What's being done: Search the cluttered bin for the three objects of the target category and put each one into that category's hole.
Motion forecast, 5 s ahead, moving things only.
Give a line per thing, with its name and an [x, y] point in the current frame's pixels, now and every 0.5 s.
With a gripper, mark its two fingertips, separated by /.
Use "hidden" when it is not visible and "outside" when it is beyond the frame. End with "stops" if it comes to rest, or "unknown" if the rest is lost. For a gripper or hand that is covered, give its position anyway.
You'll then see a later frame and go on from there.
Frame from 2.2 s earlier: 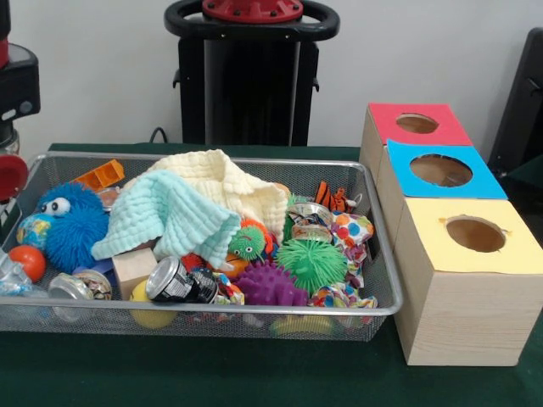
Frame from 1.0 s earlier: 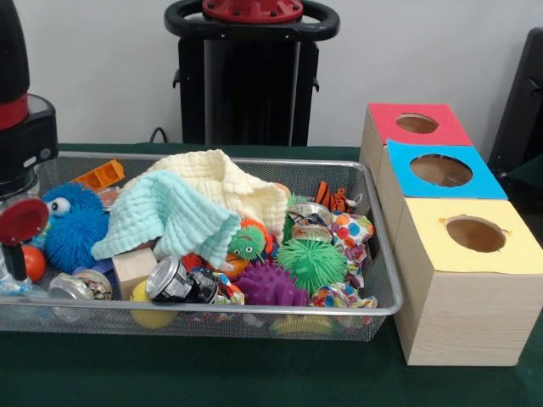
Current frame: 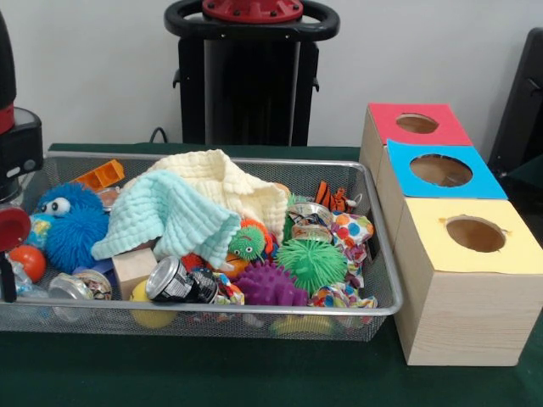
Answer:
crushed clear plastic bottle: [10, 277] [9, 275] [9, 273] stops
gripper: [5, 294]/outside [12, 287]/outside [34, 281]/[16, 265] [32, 278]/[15, 263] [29, 277]/[14, 262] [30, 276]/[16, 262] [33, 268]/[18, 254] [19, 253]/[4, 240] [10, 249]/outside [17, 253]/[2, 239] [28, 261]/[12, 247]

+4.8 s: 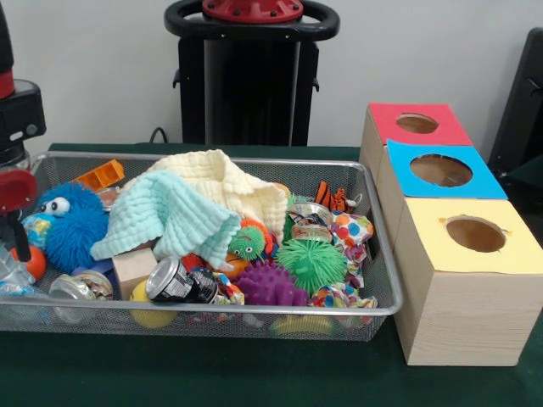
gripper: [24, 258]/[8, 244] [32, 266]/[17, 252] [45, 263]/[28, 249] [51, 258]/[33, 243] [43, 241]/[25, 226] [38, 231]/[19, 215] [55, 246]/[33, 233] [90, 255]/[61, 248] [96, 264]/[63, 261] [103, 281]/[64, 283] [129, 286]/[87, 295]

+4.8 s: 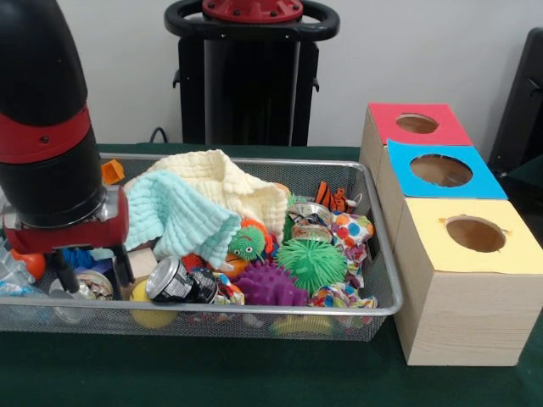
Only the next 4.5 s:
gripper: [123, 286]/[82, 294] [129, 271]/[87, 283] [129, 251]/[89, 265] [83, 260]/[41, 276] [23, 266]/outside [8, 263]/outside [11, 259]/outside [38, 253]/outside [53, 257]/[17, 276] [39, 256]/[2, 274]

